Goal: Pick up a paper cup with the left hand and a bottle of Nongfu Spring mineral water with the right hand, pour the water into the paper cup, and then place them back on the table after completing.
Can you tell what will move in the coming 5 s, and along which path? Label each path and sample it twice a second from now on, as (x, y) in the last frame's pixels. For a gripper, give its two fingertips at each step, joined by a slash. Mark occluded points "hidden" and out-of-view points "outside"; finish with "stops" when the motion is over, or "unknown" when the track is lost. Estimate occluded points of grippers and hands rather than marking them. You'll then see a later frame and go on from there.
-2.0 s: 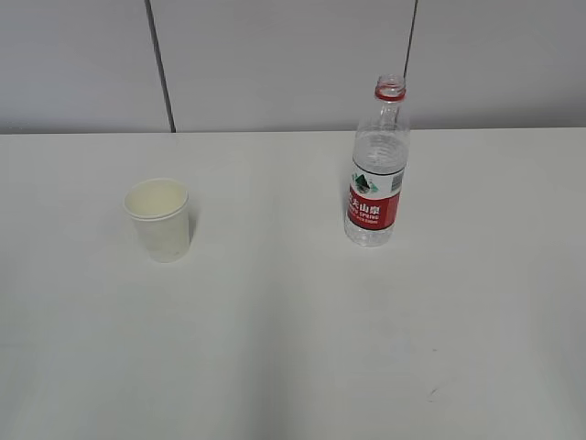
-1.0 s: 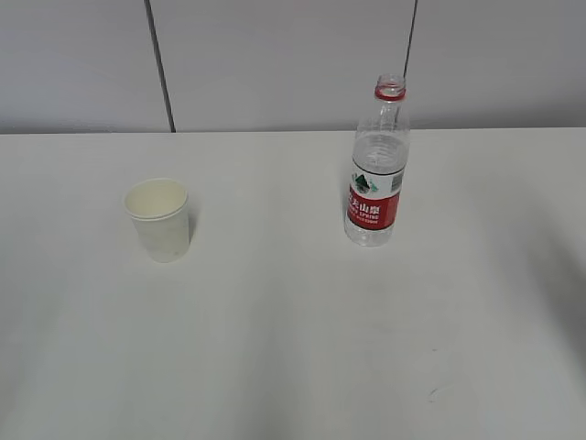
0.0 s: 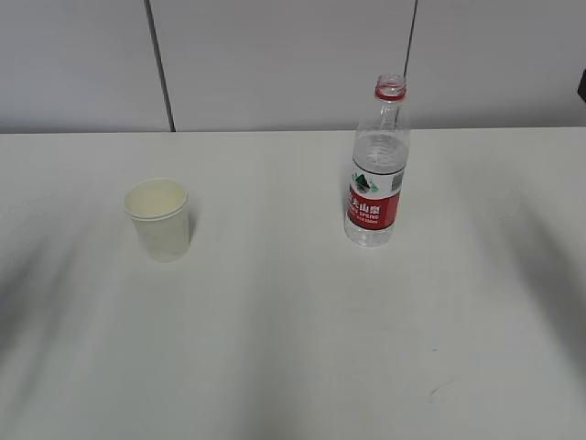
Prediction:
robot's left gripper: outside (21, 180)/(47, 185) (65, 223)/(88, 230) (102, 243)/(140, 259) (139, 218)/(175, 231) (155, 215)/(185, 226) (159, 216)/(182, 225) stops
robot's right gripper: outside (562, 112)/outside (524, 139)/(579, 129) (524, 116)/(579, 106) (524, 118)/(579, 108) (524, 118)/(579, 108) (507, 128)/(559, 118) (448, 175)/(497, 164) (414, 174)/(455, 163) (383, 173)/(419, 160) (350, 176)/(383, 162)

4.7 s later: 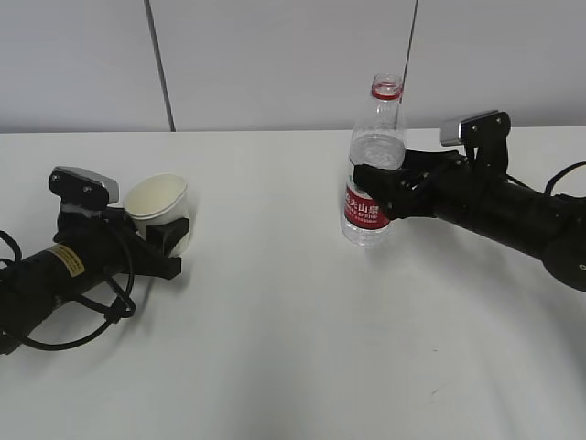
white paper cup: (160, 215) (163, 217) (172, 222) (194, 222) (232, 212) (269, 203) (292, 200) (293, 205) (294, 207) (297, 211) (302, 220)
clear water bottle with red label: (375, 166) (376, 163) (376, 161) (377, 160) (380, 158) (382, 155) (384, 155) (384, 158) (384, 160) (386, 152) (389, 147)
robot's left gripper: (160, 216)/(183, 225) (160, 216)/(183, 224) (173, 221)/(194, 232) (189, 229)/(209, 240) (243, 226)/(262, 240) (281, 198)/(301, 212) (298, 201)/(317, 216) (298, 206)/(317, 221) (298, 207)/(317, 221) (302, 212)/(320, 226) (306, 218)/(324, 233)
robot's right gripper: (358, 176)/(393, 162) (349, 174)/(380, 161) (352, 172)/(375, 163) (353, 172)/(374, 163) (352, 175)/(372, 164) (362, 173)/(383, 159) (362, 171)/(382, 152) (366, 179)/(384, 157) (366, 172)/(383, 148) (368, 168)/(383, 140) (371, 163)/(384, 134)

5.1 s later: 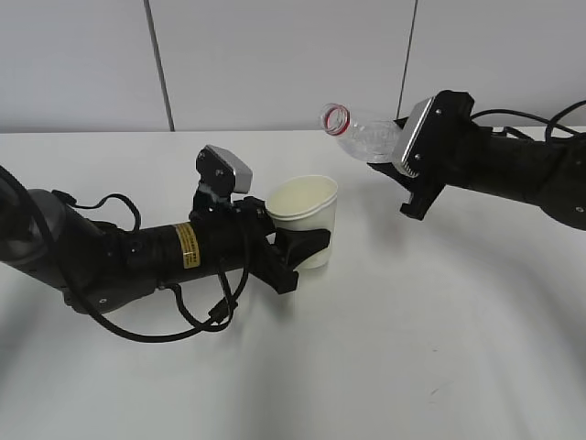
clear water bottle with red label: (390, 146) (392, 145) (393, 142) (394, 137) (394, 131) (393, 129) (391, 125) stops
robot's right gripper: (372, 161)/(385, 131) (377, 158)/(387, 128) (380, 155)/(390, 124) (381, 149)/(389, 118) (381, 142)/(389, 110) (382, 141)/(388, 109) (380, 135)/(386, 103) (384, 131)/(389, 99) stops

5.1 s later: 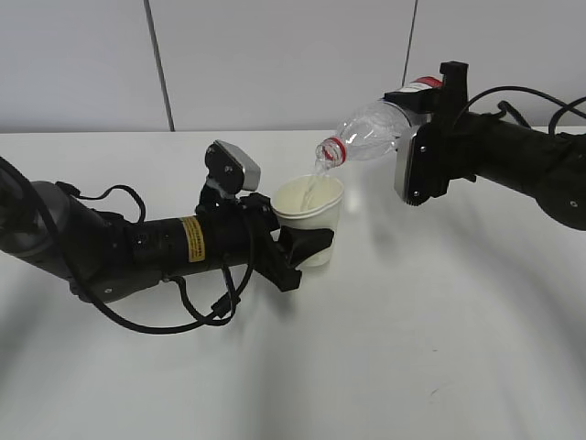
white paper cup: (308, 221) (308, 222) (308, 222) (307, 220) (305, 218) (303, 215) (301, 215) (290, 214) (250, 202) (210, 191) (198, 189)
clear water bottle with red label: (391, 121) (391, 120) (391, 120) (391, 121) (396, 129) (403, 139) (403, 138) (404, 132) stops
robot's left gripper: (312, 219)/(329, 236) (311, 220)/(329, 236) (311, 220)/(328, 237) (310, 219)/(328, 235) (309, 218)/(327, 234) (307, 214)/(325, 229) (306, 214)/(324, 228) (294, 212)/(312, 226) (252, 202)/(270, 213) (212, 191)/(230, 200) (194, 189)/(214, 199)
robot's right gripper: (385, 130)/(389, 99) (386, 130)/(389, 99) (385, 129)/(388, 97) (385, 129)/(389, 97) (384, 136)/(391, 103) (388, 150)/(402, 120) (386, 149)/(407, 127) (386, 145)/(410, 131) stops

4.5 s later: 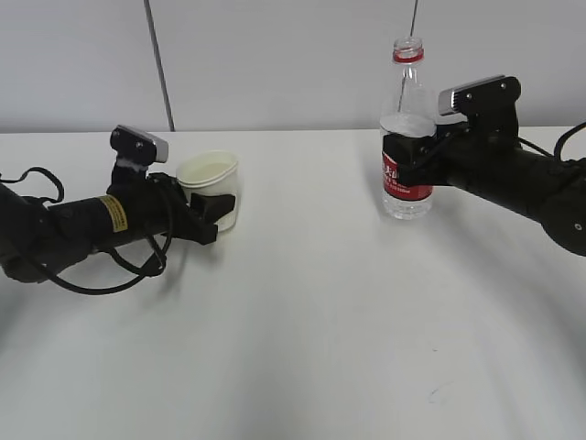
white paper cup: (211, 192) (199, 189) (187, 186) (177, 183) stops
clear water bottle with red label: (407, 133) (407, 133) (407, 133) (407, 133) (407, 133) (407, 133) (407, 133) (407, 134) (411, 142) (413, 147) (415, 147)
robot's left gripper: (213, 191)/(232, 200) (195, 189)/(214, 199) (181, 183)/(202, 191) (176, 184)/(197, 192) (177, 184)/(198, 191) (172, 174)/(202, 184) (162, 191)/(194, 199) (139, 193)/(174, 201) (135, 196)/(170, 205) stops
robot's right gripper: (387, 144)/(411, 134) (386, 143)/(411, 134) (386, 143)/(411, 134) (386, 143)/(411, 134) (386, 143)/(411, 134) (386, 144)/(410, 135) (386, 143)/(410, 135) (386, 142)/(410, 134) (388, 153)/(412, 148) (391, 154)/(415, 150) (389, 154)/(419, 148)

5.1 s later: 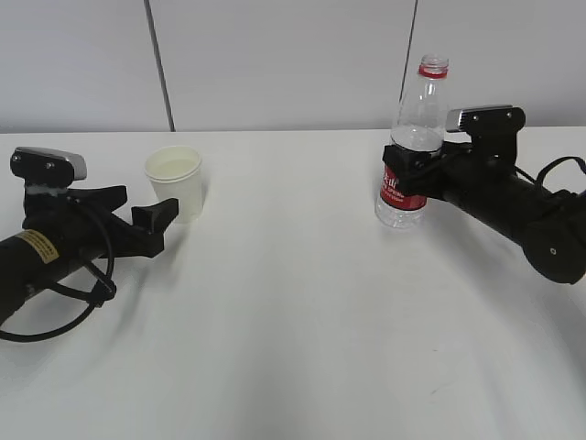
robot's left gripper: (135, 196)/(170, 204) (136, 196)/(171, 204) (138, 193)/(173, 203) (139, 193)/(174, 203) (141, 194)/(176, 204) (141, 185)/(176, 198) (104, 160)/(144, 170) (48, 109)/(93, 112) (1, 58)/(51, 54) outside/(20, 151) outside/(18, 175)
robot's right gripper: (387, 154)/(421, 148) (387, 161)/(423, 155) (386, 164)/(423, 157) (389, 174)/(429, 167) (400, 200)/(441, 194) (427, 188)/(473, 181) (456, 144)/(506, 136) (506, 71)/(562, 64) (575, 3)/outside outside outside

